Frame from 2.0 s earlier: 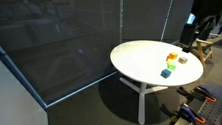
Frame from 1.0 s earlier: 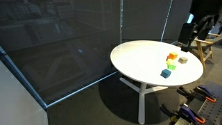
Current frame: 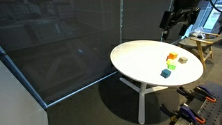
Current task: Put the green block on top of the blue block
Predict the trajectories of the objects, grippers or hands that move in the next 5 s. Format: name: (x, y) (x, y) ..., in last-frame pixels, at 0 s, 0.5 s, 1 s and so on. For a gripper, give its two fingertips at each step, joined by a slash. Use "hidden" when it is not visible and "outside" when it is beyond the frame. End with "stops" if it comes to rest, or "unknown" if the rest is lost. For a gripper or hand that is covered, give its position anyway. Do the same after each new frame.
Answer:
gripper: (181, 36)/(165, 39) (178, 31)/(162, 32) (177, 29)/(161, 29) (178, 28)/(163, 28) (178, 30)/(163, 30) (174, 33)/(161, 33) (172, 33)/(160, 34) (172, 33)/(160, 33) (172, 33)/(160, 33) (174, 31)/(162, 31) (176, 30)/(164, 30)

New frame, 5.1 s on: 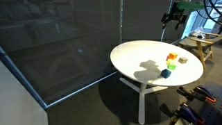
gripper: (176, 30)/(164, 30) (175, 31)/(164, 30) (175, 33)/(164, 33) (174, 37)/(164, 37) (173, 41)/(162, 41) (173, 44)/(161, 43) (172, 45)/(161, 43) (173, 45)/(162, 43) (176, 44)/(164, 43) (179, 46)/(168, 45) (181, 49)/(170, 48)

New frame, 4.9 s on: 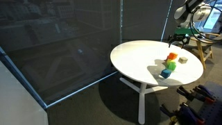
gripper: (181, 49)/(170, 48) (180, 53)/(169, 52) (180, 57)/(169, 56) (180, 57)/(169, 57) (180, 58)/(169, 57) (180, 60)/(169, 59) (179, 61)/(168, 60) (179, 63)/(168, 62) stops

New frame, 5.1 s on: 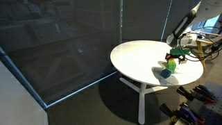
green block: (172, 66) (172, 66) (172, 66) (172, 66) (173, 66) (174, 64) (175, 62) (177, 59) (178, 55) (178, 55) (175, 57)
gripper: (179, 64)/(168, 63) (179, 65)/(168, 64) (179, 66)/(168, 65) (179, 67)/(168, 66) (176, 67)/(170, 67) (177, 66)/(171, 66) (178, 64)/(172, 63) (179, 60)/(173, 59) (181, 56)/(175, 56) (180, 55)/(174, 56) (177, 58)/(172, 59)

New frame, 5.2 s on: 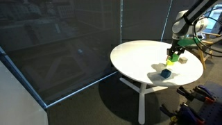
green block: (174, 58) (173, 60) (173, 62) (172, 63) (172, 64) (172, 66) (171, 67) (170, 67) (170, 69) stops
gripper: (176, 59)/(171, 60) (175, 61)/(170, 62) (174, 63)/(170, 64) (174, 64)/(170, 66) (174, 65)/(170, 67) (174, 67)/(170, 69) (174, 68)/(169, 70) (172, 67)/(168, 69) (172, 68)/(168, 70) (174, 66)/(166, 70) (175, 65)/(167, 69)

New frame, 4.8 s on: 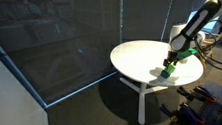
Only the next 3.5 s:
gripper: (174, 66)/(166, 69) (175, 64)/(167, 68) (173, 63)/(165, 66) (174, 61)/(166, 64) (178, 57)/(169, 59) (180, 54)/(172, 57) (182, 54)/(175, 57) (182, 55)/(176, 58)

